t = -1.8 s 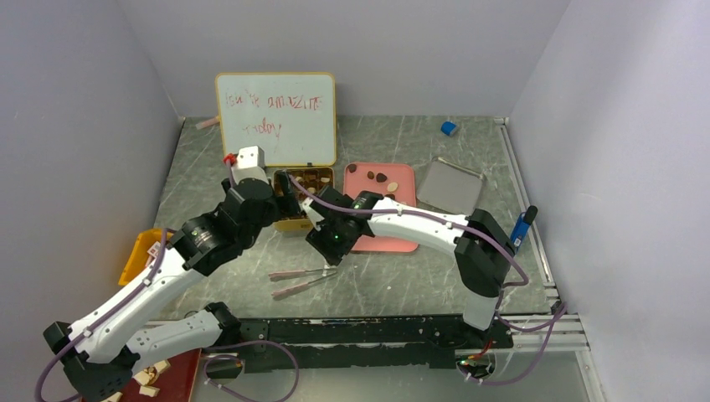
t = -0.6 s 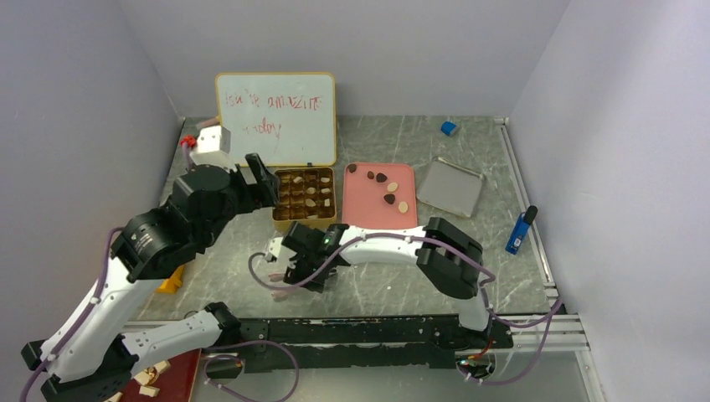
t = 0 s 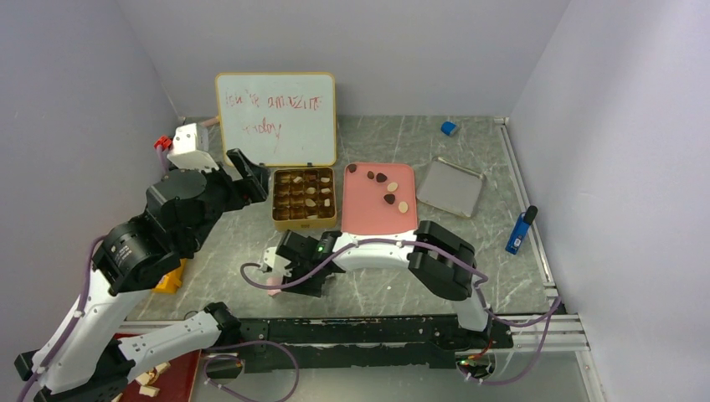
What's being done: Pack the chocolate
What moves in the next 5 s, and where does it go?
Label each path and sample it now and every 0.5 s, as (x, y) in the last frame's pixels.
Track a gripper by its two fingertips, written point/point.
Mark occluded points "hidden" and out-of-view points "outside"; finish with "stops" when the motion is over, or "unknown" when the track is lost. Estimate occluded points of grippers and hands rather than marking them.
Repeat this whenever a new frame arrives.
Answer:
pink-tipped metal tongs: (303, 282) (304, 273) (311, 263) (319, 242) (326, 220) (330, 202) (333, 198) (334, 197) (331, 197) (328, 199) (338, 195)
robot's left gripper: (233, 176)/(269, 168) (231, 175)/(268, 168) (229, 174)/(266, 166) (232, 179)/(269, 170) (250, 186)/(285, 180) (278, 193)/(310, 189) (292, 194)/(322, 190) (304, 191)/(325, 188) (319, 187)/(322, 187) (322, 190)/(323, 190) (331, 195)/(332, 194)
robot's right gripper: (310, 292)/(312, 272) (309, 276)/(310, 272) (317, 278)/(319, 275) (322, 266)/(324, 264) (326, 230)/(327, 229) (328, 209)/(329, 209) (326, 206)/(327, 206) (327, 204)/(328, 205) (328, 208)/(329, 208) (333, 211)/(339, 209) (345, 201)/(356, 196)

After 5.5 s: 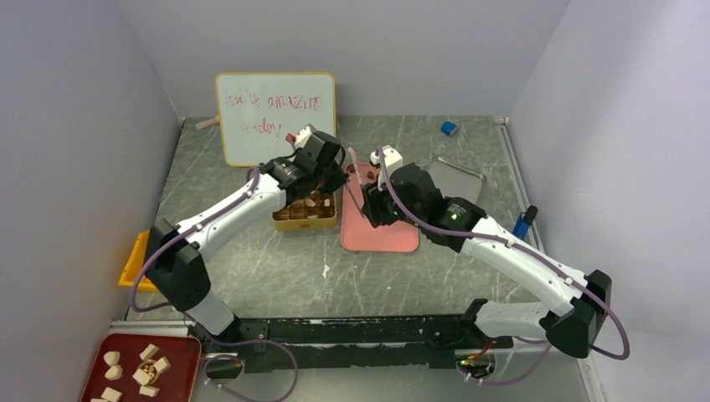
robot's left gripper: (346, 181)/(347, 181) (353, 181)/(354, 181) (353, 184)/(354, 183) (352, 186)/(353, 185) (350, 190)/(351, 189) (349, 188)/(350, 187) (346, 190)/(352, 185) (346, 190)/(354, 184) (358, 189)/(359, 188) stops
robot's right gripper: (364, 208)/(378, 200) (364, 218)/(379, 208) (365, 212)/(378, 202) (361, 210)/(374, 201) (358, 205)/(371, 195) (359, 202)/(364, 198) (361, 200)/(366, 196) (364, 200)/(369, 197) (369, 204)/(374, 201) (370, 202)/(375, 199) (371, 203)/(380, 197)

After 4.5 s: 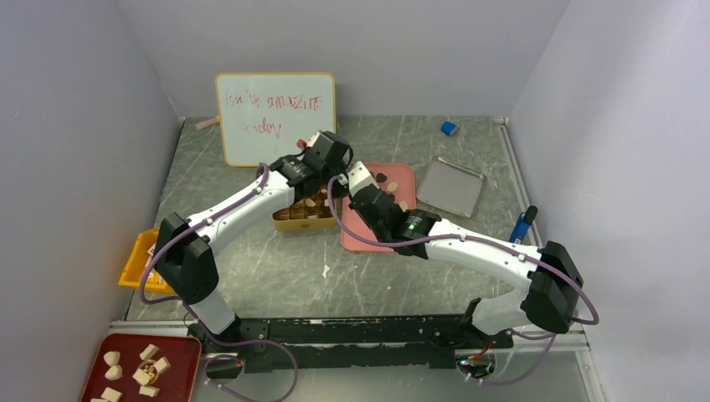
robot's left gripper: (359, 188)/(360, 187) (360, 188)/(361, 187) (361, 187)/(361, 186) (358, 191)/(359, 191) (354, 199)/(355, 198) (363, 190)/(364, 190) (365, 190)/(366, 189) (364, 193)/(364, 192) (366, 193)/(367, 192) (372, 198)/(373, 197) (374, 200)/(375, 199)
robot's right gripper: (370, 202)/(375, 199) (371, 204)/(380, 198) (368, 199)/(380, 192) (366, 193)/(379, 185) (362, 190)/(374, 182) (368, 198)/(379, 191) (370, 207)/(380, 201) (370, 206)/(379, 201) (369, 212)/(378, 207) stops

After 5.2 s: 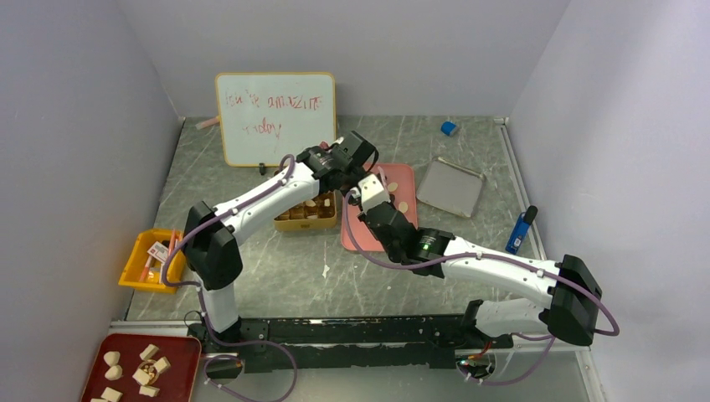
pink-tipped metal tongs: (383, 204) (384, 205) (385, 207) hidden hidden hidden hidden (388, 208) (387, 218) (385, 224) (384, 226)
robot's left gripper: (373, 200)/(374, 199) (372, 200)/(374, 199) (366, 198)/(379, 190) (358, 182)/(370, 173) (344, 176)/(356, 167) (339, 177)/(350, 169) (333, 181)/(344, 173) (336, 187)/(346, 180) (333, 191)/(343, 185) stops
robot's right gripper: (375, 209)/(378, 207) (377, 207)/(378, 207) (382, 212)/(383, 212) (396, 209)/(397, 208) (402, 201)/(402, 201) (398, 202)/(399, 202) (390, 202)/(390, 202) (383, 217)/(383, 217) (383, 236)/(383, 236) (377, 238)/(378, 238) (376, 241)/(384, 238)

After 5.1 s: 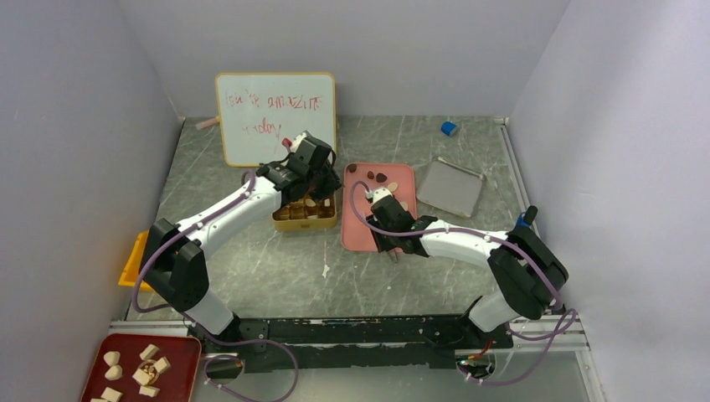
pink-tipped metal tongs: (384, 227) (384, 227) (384, 227) (384, 227) (386, 225) (394, 223) (404, 223) (408, 229) (408, 227) (405, 219) (403, 215)
robot's left gripper: (333, 191)/(342, 185) (333, 191)/(343, 185) (334, 192)/(344, 186) (334, 192)/(343, 186) (331, 190)/(340, 184) (329, 189)/(338, 183) (328, 187)/(338, 181) (327, 186)/(336, 180) (324, 184)/(333, 177) (320, 182)/(329, 175) (317, 181)/(326, 174)
robot's right gripper: (377, 241)/(385, 238) (372, 229)/(387, 222) (372, 235)/(392, 225) (376, 241)/(395, 231) (383, 238)/(387, 237) (389, 229)/(397, 226) (402, 234)/(414, 231) (404, 241)/(418, 238) (405, 242)/(419, 239) (403, 233)/(417, 230) (404, 229)/(412, 227)

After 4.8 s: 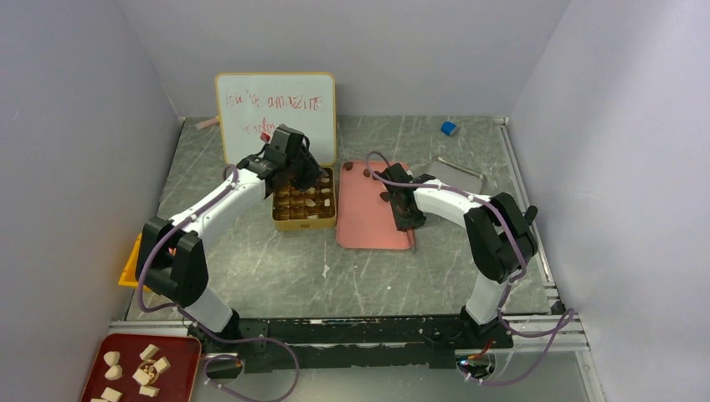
pink-tipped metal tongs: (404, 215) (403, 214) (395, 210) (365, 214) (352, 215) (340, 215) (337, 217) (336, 218) (344, 217) (361, 214) (379, 215)
robot's left gripper: (318, 182)/(326, 174) (317, 181)/(326, 174) (314, 179)/(323, 172) (303, 177)/(312, 170) (298, 178)/(307, 170) (293, 181)/(302, 173) stops
robot's right gripper: (404, 229)/(413, 227) (404, 228)/(412, 226) (394, 222)/(402, 220) (364, 226)/(372, 223) (348, 225)/(355, 221) (340, 227)/(348, 222) (338, 231)/(345, 226) (337, 232)/(344, 227) (337, 234)/(346, 227) (352, 231)/(361, 225) (384, 229)/(395, 224)

